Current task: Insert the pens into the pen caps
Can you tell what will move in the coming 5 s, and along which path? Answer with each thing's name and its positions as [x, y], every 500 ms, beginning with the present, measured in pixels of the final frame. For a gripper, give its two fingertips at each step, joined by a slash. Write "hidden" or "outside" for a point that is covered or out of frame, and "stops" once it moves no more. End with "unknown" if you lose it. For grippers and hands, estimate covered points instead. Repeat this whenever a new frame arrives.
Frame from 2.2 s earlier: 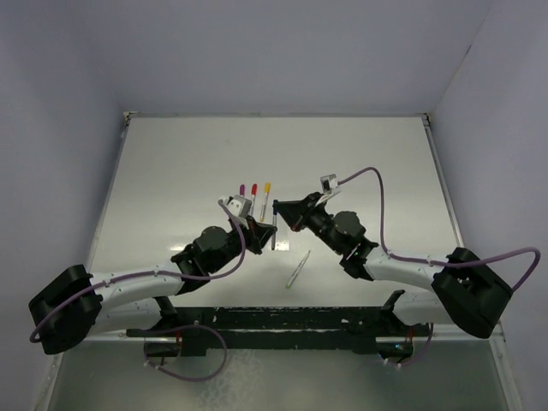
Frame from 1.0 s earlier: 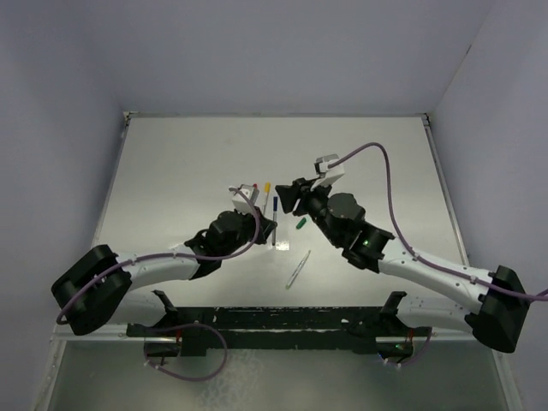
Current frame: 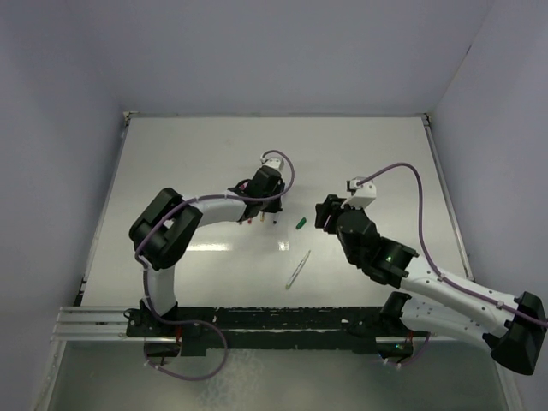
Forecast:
white pen with green tip: [298, 269] [298, 269] [298, 269] [298, 269] [298, 269] hidden [295, 268] [295, 268] [292, 269] [265, 271] [255, 271]
robot's left gripper: [279, 204]/[279, 204] [276, 201]/[283, 202] [272, 195]/[281, 196] [284, 246]/[293, 253] [292, 257]/[301, 265] [294, 260]/[301, 267] [292, 265]/[297, 269] [299, 266]/[300, 267] [294, 268]/[295, 269] [269, 263]/[270, 263] [257, 262]/[258, 262]
robot's right gripper: [317, 204]/[335, 205] [317, 207]/[334, 208] [326, 206]/[333, 208] [312, 212]/[321, 214] [321, 207]/[330, 209] [324, 205]/[333, 208] [323, 205]/[333, 207] [323, 202]/[333, 205] [324, 201]/[332, 204] [311, 211]/[318, 212] [298, 215]/[310, 217]

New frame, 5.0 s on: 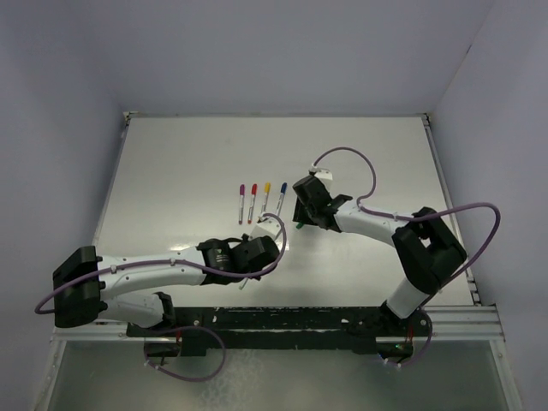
white pen with green tip: [255, 271] [255, 271] [255, 271] [254, 271] [253, 270] [256, 267] [275, 258] [302, 246] [304, 243] [302, 239] [302, 237]
green pen cap: [301, 223] [301, 223] hidden hidden hidden hidden hidden [313, 204] [317, 203] [316, 203] [313, 205]
robot's left gripper: [257, 262]/[258, 262] [257, 261]/[258, 262] [258, 260]/[259, 261] [255, 261]/[256, 261] [255, 260]/[257, 261] [260, 257]/[261, 257] [277, 247]/[278, 247] [306, 239]/[307, 240] [307, 236]/[308, 237] [305, 233]/[306, 234] [304, 231]/[305, 232]
robot's right gripper: [298, 215]/[309, 217] [295, 218]/[305, 219] [294, 224]/[300, 225] [294, 223]/[301, 224] [296, 220]/[298, 220] [297, 222]/[297, 222] [310, 195]/[310, 195] [313, 199]/[313, 199] [319, 199]/[319, 199] [317, 200]/[317, 200] [314, 201]/[314, 201]

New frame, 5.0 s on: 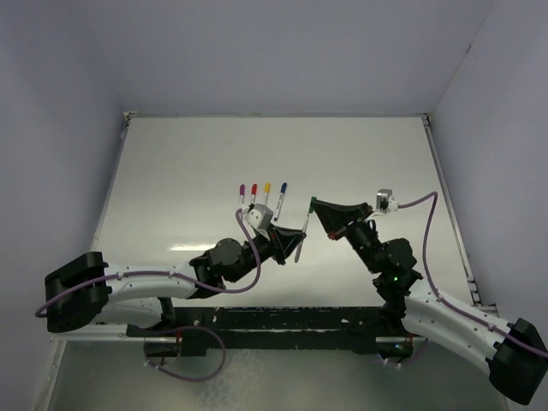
white pen with green tip: [302, 237] [301, 237] [300, 236] [296, 235] [293, 234] [293, 232] [292, 220] [291, 206] [294, 207] [299, 205] [300, 204]
green pen cap: [313, 205] [309, 206] [305, 210] [301, 212] [297, 213] [297, 213] [293, 202] [291, 188] hidden hidden [304, 187]
robot's left gripper: [304, 231]/[305, 232] [304, 231]/[305, 232] [302, 229]/[303, 230] [297, 228]/[298, 229] [294, 224]/[295, 225] [296, 223]/[297, 224] [291, 214]/[292, 215] [289, 200]/[290, 200] [298, 198]/[299, 198] stops
robot's right gripper: [314, 201]/[314, 201] [311, 203]/[311, 203] [307, 207]/[307, 207] [298, 213]/[298, 213] [296, 212]/[296, 212] [296, 214]/[296, 214] [293, 219]/[293, 219] [299, 229]/[300, 229] [334, 219]/[345, 220] [352, 225]/[365, 228] [356, 225]/[369, 229]

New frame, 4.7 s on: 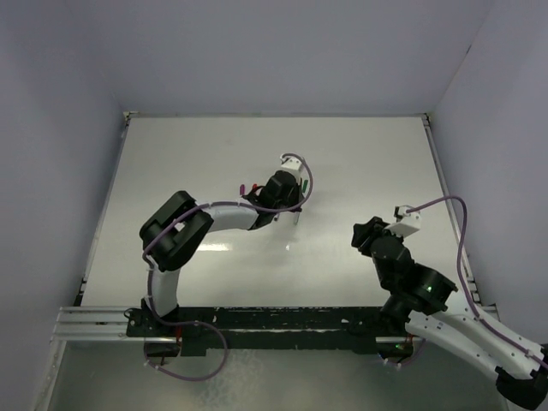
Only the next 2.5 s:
robot's left gripper: [302, 198]/[303, 199] [299, 201]/[300, 202] [296, 199]/[302, 200] [291, 181]/[298, 183] [230, 191]/[243, 192] [204, 204]/[230, 207]
robot's right gripper: [356, 225]/[369, 229] [356, 225]/[369, 230] [354, 225]/[368, 229] [364, 212]/[382, 217] [389, 193]/[404, 202] [387, 187]/[404, 196]

